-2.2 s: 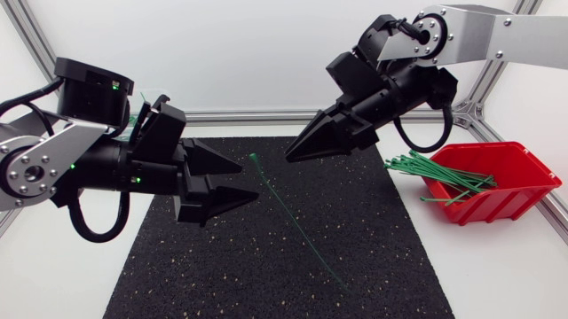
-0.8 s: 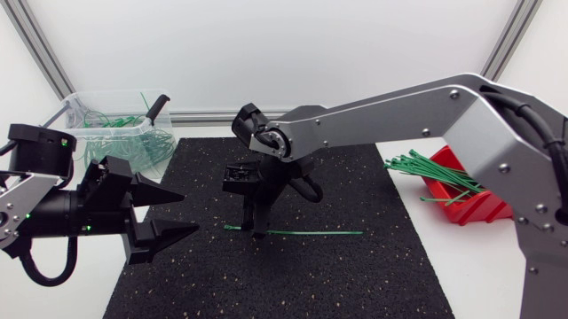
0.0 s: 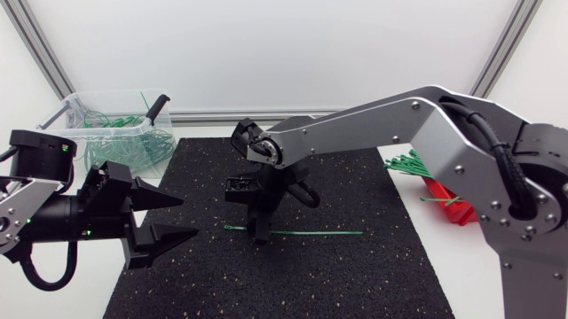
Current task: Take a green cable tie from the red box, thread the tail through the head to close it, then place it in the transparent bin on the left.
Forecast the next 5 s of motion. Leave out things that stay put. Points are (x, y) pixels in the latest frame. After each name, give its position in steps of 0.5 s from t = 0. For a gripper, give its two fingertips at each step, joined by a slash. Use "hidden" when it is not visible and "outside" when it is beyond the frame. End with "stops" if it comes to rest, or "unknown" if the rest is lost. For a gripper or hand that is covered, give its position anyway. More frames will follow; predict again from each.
green cable tie: (293, 232) (297, 226) (305, 207) hidden (311, 226) (309, 227) (308, 228) (316, 237) (326, 248) (315, 195) (315, 188)
robot's left gripper: (184, 204)/(199, 236) (184, 204)/(199, 236) (184, 204)/(199, 236) (184, 203)/(199, 235) (184, 203)/(199, 235) (185, 204)/(200, 236) (185, 204)/(200, 236) (185, 204)/(200, 236) (185, 207)/(200, 239) (194, 168)/(199, 197) (217, 132)/(213, 142)
robot's right gripper: (248, 235)/(248, 229) (254, 236)/(255, 234) (265, 208)/(265, 206) (276, 255)/(274, 236) (266, 219)/(269, 200) (268, 235)/(270, 216) (271, 248)/(272, 227) (269, 258)/(270, 241) (271, 252)/(271, 251) (260, 168)/(260, 168) (259, 136)/(259, 136)

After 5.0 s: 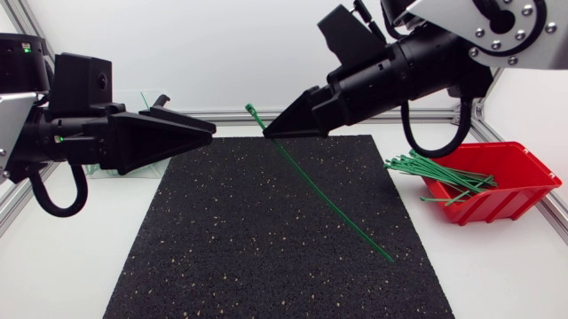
green cable tie: (315, 188) (298, 186) (288, 185) (284, 184) (286, 192) (290, 197) (294, 201) (280, 189) (271, 188) (273, 200) (280, 202)
robot's left gripper: (217, 132)/(213, 142) (235, 114)/(232, 117) (244, 125)/(243, 126) (241, 125)/(240, 126) (239, 128)/(238, 129) (233, 123)/(233, 123) (236, 130)/(235, 131) (236, 129)/(236, 129) (226, 132)/(225, 132) (231, 151)/(231, 152) (230, 150)/(230, 151)
robot's right gripper: (259, 136)/(259, 136) (241, 133)/(241, 133) (232, 131)/(232, 131) (231, 132)/(231, 132) (232, 134)/(232, 134) (238, 152)/(238, 152) (238, 149)/(238, 148) (235, 153)/(241, 148) (255, 187)/(262, 169) (254, 198)/(253, 178) (251, 207)/(251, 202)

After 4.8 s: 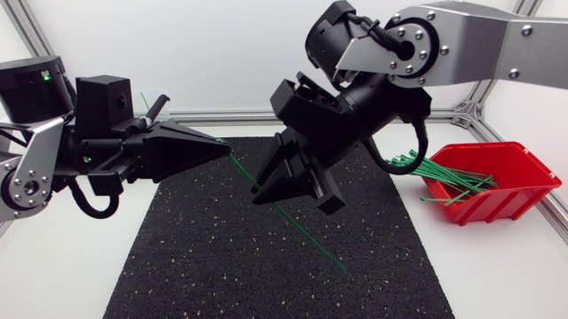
green cable tie: (276, 205) (285, 198) (296, 201) hidden hidden hidden (307, 239) (306, 240) (305, 240) (309, 234) (318, 188)
robot's left gripper: (231, 151)/(231, 152) (224, 150)/(222, 154) (201, 129)/(209, 142) (191, 136)/(207, 148) (188, 134)/(207, 147) (190, 135)/(209, 148) (188, 138)/(207, 153) (181, 136)/(200, 149) stops
robot's right gripper: (250, 206)/(249, 194) (257, 197)/(257, 196) (273, 191)/(273, 191) (279, 199)/(279, 198) (286, 245)/(279, 217) (273, 248)/(270, 209) (254, 266)/(251, 239) (253, 271)/(250, 255) (246, 267)/(245, 258) (244, 258)/(243, 256) (245, 183)/(245, 183)

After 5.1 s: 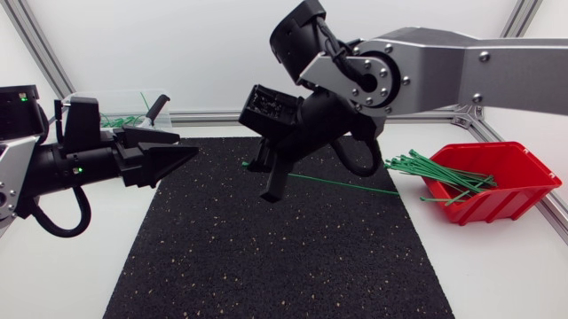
green cable tie: (319, 179) (315, 202) (304, 239) (304, 239) (304, 240) (305, 243) (305, 247) (306, 223) (313, 184) (328, 184) (304, 183)
robot's left gripper: (181, 139)/(200, 152) (178, 138)/(197, 152) (174, 137)/(194, 150) (173, 137)/(193, 150) (174, 139)/(194, 151) (174, 139)/(194, 151) (174, 139)/(194, 151) (174, 139)/(194, 151) (160, 118)/(180, 137) (197, 130)/(204, 152) (222, 128)/(226, 136)
robot's right gripper: (246, 172)/(246, 172) (247, 180)/(250, 175) (240, 222)/(250, 187) (240, 242)/(241, 220) (244, 248)/(244, 235) (241, 249)/(241, 242) (241, 249)/(241, 247) (237, 224)/(237, 224) (260, 112)/(260, 112) (272, 104)/(272, 104) (250, 86)/(250, 86)

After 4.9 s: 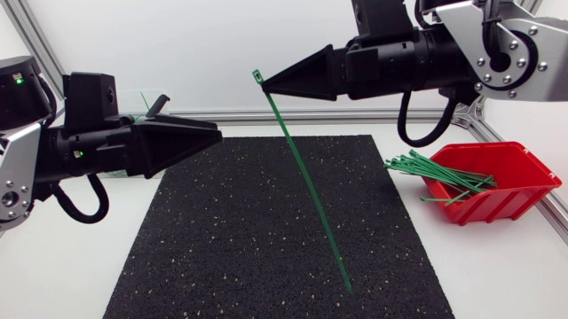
green cable tie: (307, 181) (289, 194) (279, 196) (275, 192) (272, 188) (267, 184) (258, 185) (257, 194) (267, 201) (270, 210) (268, 203)
robot's left gripper: (219, 129)/(224, 138) (234, 127)/(237, 133) (239, 128)/(241, 131) (241, 130)/(241, 131) (242, 129)/(243, 130) (241, 128)/(241, 128) (227, 124)/(227, 124) (244, 149)/(244, 149) (259, 156)/(259, 156) (256, 159)/(256, 159) (257, 152)/(257, 152)
robot's right gripper: (258, 87)/(258, 87) (234, 99)/(234, 99) (224, 105)/(224, 105) (220, 110)/(220, 110) (220, 114)/(220, 114) (222, 114)/(223, 113) (245, 150)/(253, 139) (266, 182)/(271, 164) (263, 181)/(266, 168) (254, 159)/(258, 152) (253, 178)/(256, 169)

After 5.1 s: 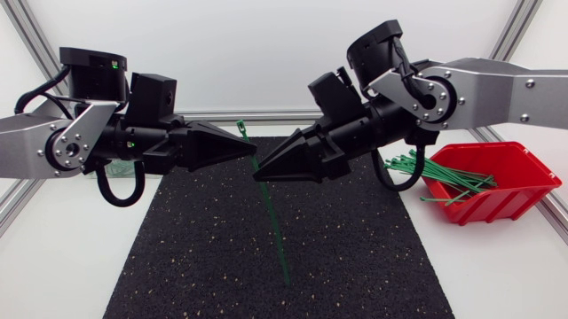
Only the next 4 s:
green cable tie: (268, 201) (271, 216) (267, 201) (264, 195) (264, 193) (264, 195) (262, 196) (261, 199) (256, 208)
robot's left gripper: (257, 153)/(257, 153) (257, 153)/(257, 153) (255, 143)/(255, 145) (249, 127)/(248, 130) (253, 128)/(252, 131) (255, 126)/(254, 129) (256, 126)/(255, 127) (257, 124)/(257, 124) (248, 130)/(248, 130)
robot's right gripper: (251, 179)/(253, 171) (246, 174)/(247, 172) (244, 168)/(244, 168) (250, 151)/(250, 151) (248, 155)/(248, 155) (248, 156)/(248, 156) (247, 156)/(247, 156) (246, 156)/(246, 156) (262, 168)/(267, 162)

